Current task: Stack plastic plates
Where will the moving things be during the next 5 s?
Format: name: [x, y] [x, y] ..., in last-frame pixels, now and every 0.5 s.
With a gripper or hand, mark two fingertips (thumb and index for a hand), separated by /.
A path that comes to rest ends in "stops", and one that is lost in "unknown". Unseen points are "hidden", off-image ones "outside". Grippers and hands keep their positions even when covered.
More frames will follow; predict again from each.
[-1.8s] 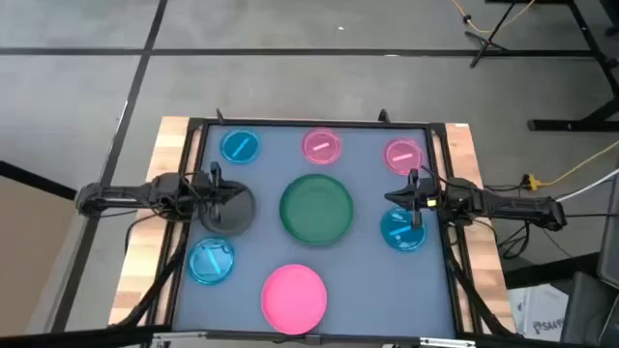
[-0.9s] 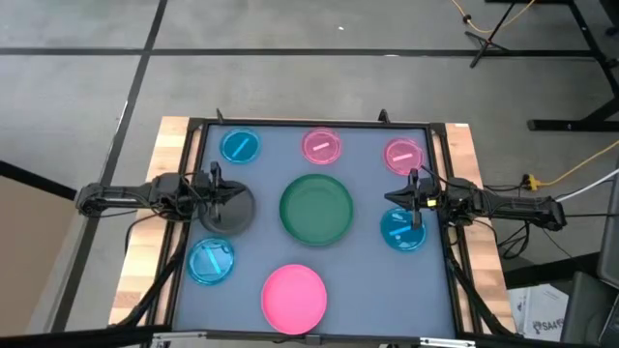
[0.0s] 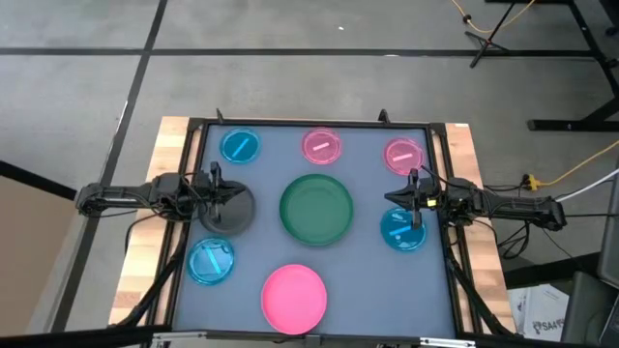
robot's left gripper: [245, 188]/[245, 189] [243, 186]/[243, 186] [238, 175]/[238, 175] [246, 177]/[246, 178] [251, 179]/[251, 179] [251, 179]/[251, 179] [251, 179]/[251, 179] [250, 177]/[250, 177] [252, 184]/[252, 184] stops
robot's right gripper: [385, 197]/[385, 196] [385, 196]/[385, 195] [387, 185]/[387, 184] [385, 181]/[385, 180] [371, 178]/[371, 178] [356, 183]/[357, 182] [351, 189]/[351, 188] [330, 193]/[330, 193] [318, 227]/[318, 226] [308, 257]/[308, 257] [304, 268]/[305, 263]

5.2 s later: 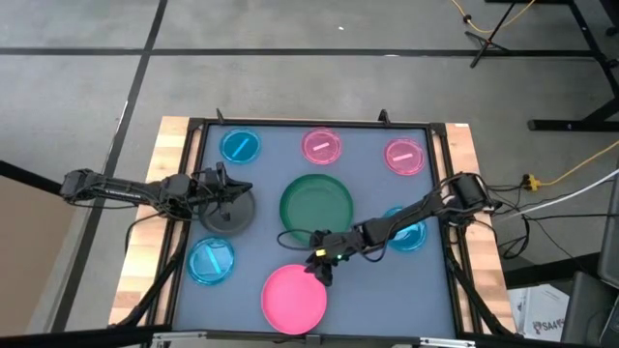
large green plate: [316, 209] [318, 212] [318, 213] [318, 213] [320, 217] [321, 220] stops
large bright pink plate: [294, 299] [294, 299] [294, 299] [294, 299] [292, 301] [292, 298] [293, 291] [294, 283] [309, 247] [321, 223] [323, 222]
robot's right gripper: [304, 270]/[306, 262] [303, 271]/[305, 263] [301, 272]/[304, 262] [304, 275]/[307, 265] [302, 279]/[304, 273] [302, 275]/[302, 275] [299, 274]/[299, 274] [301, 250]/[301, 250] [315, 212]/[315, 212] [324, 195]/[324, 195] [329, 196]/[329, 196]

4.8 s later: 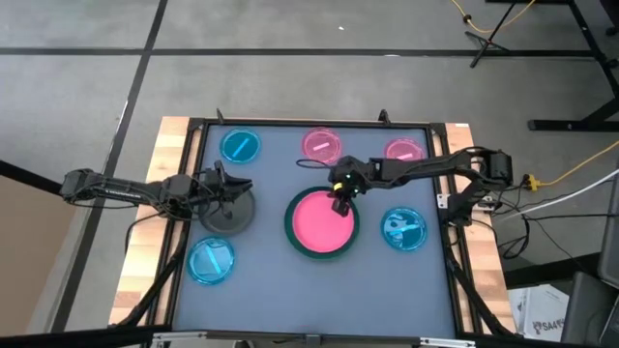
dark gray plate: [226, 208] [226, 208] [226, 208] [226, 208] [226, 208] [227, 206] [231, 203] [252, 201] [277, 205] [297, 212] [315, 220]
robot's left gripper: [252, 182]/[253, 185] [252, 182]/[253, 188] [254, 190]/[254, 196] [258, 199]/[259, 208] [250, 219]/[251, 227] [245, 224]/[246, 232] [244, 224]/[245, 229] [253, 224]/[253, 224] [273, 227]/[273, 228] [305, 246]/[304, 247] [314, 245]/[313, 246]
robot's right gripper: [328, 196]/[328, 196] [327, 196]/[328, 194] [324, 200]/[327, 192] [321, 215]/[323, 206] [322, 219]/[324, 210] [322, 220]/[324, 210] [322, 220]/[324, 210] [329, 237]/[330, 227] [340, 260]/[341, 249] [354, 278]/[354, 267] [357, 284]/[358, 273]

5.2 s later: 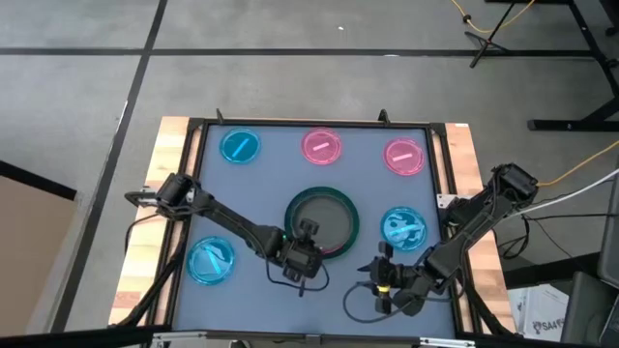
translucent blue plate: [403, 229] [403, 229] [403, 229] [403, 229] [403, 229] [403, 229] [404, 223] [402, 219] [387, 216] [359, 218] [334, 222]
robot's left gripper: [316, 247]/[316, 248] [318, 245]/[318, 246] [317, 247]/[315, 254] [301, 273]/[298, 280] [289, 283]/[287, 290] [285, 274]/[283, 282] [286, 275]/[284, 283] [286, 276]/[284, 284] [284, 275]/[282, 283] stops
robot's right gripper: [357, 282]/[358, 271] [357, 282]/[358, 270] [359, 281]/[360, 270] [379, 267]/[381, 257] [390, 263]/[394, 253] [389, 249]/[394, 241] [393, 241]/[395, 238] [395, 237]/[395, 237] [384, 237]/[384, 237] [355, 241]/[355, 241] [334, 243]/[334, 243]

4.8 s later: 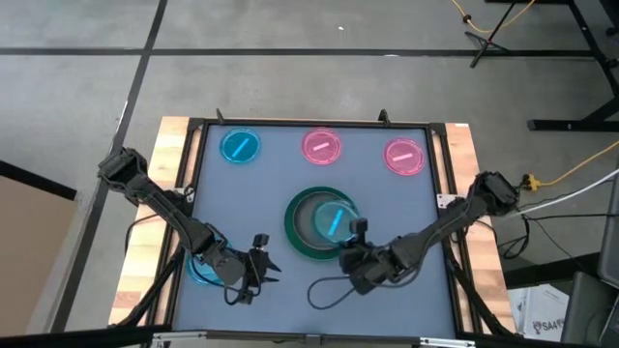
translucent blue plate: [337, 222] [331, 221] [324, 220] stops
translucent blue plate: [211, 260] [211, 260] [211, 260] [211, 260] [211, 260] [211, 260] [211, 260] [212, 259] [213, 257] [228, 251] [264, 239]
robot's left gripper: [281, 272]/[279, 280] [282, 270]/[280, 278] [282, 270]/[280, 278] [282, 270]/[280, 278] [285, 262]/[283, 274] [256, 272]/[256, 283] [220, 284]/[222, 295] [217, 279]/[219, 289] [217, 277]/[217, 280] [225, 278]/[225, 278] [252, 273]/[252, 273]
robot's right gripper: [340, 243]/[340, 243] [327, 241]/[327, 241] [326, 240]/[326, 240] [326, 241]/[325, 236] [332, 252]/[331, 240] [339, 267]/[338, 255] [338, 267]/[338, 255] [338, 265]/[337, 253] [338, 265]/[337, 253] [341, 273]/[341, 261] [355, 277]/[356, 265]

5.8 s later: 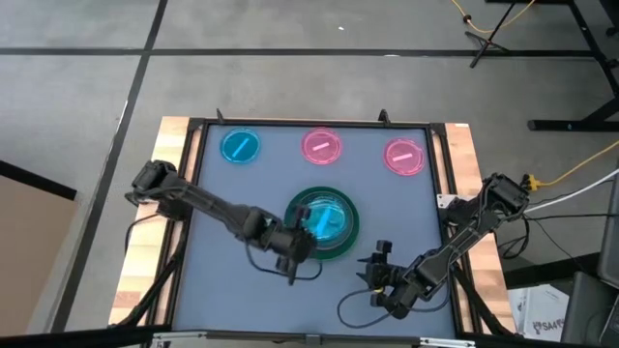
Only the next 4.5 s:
small translucent pink plate: [403, 157] [403, 157] [403, 157] [403, 157] [403, 157] [403, 157] [403, 157] [404, 155] [398, 155] [377, 160]
passerby's hand: outside outside outside outside outside outside outside outside [84, 35]/[90, 37] [75, 93]/[82, 95]
robot's left gripper: [312, 239]/[312, 239] [317, 233]/[317, 233] [318, 235]/[317, 239] [296, 247]/[294, 253] [276, 237]/[275, 242] [270, 231]/[270, 237] stops
robot's right gripper: [356, 273]/[358, 261] [356, 272]/[358, 261] [356, 272]/[358, 261] [365, 248]/[369, 236] [382, 192]/[388, 184] [384, 180]/[391, 173] [385, 178]/[392, 171] [388, 168]/[395, 162] [390, 164]/[390, 164] [372, 175]/[372, 174]

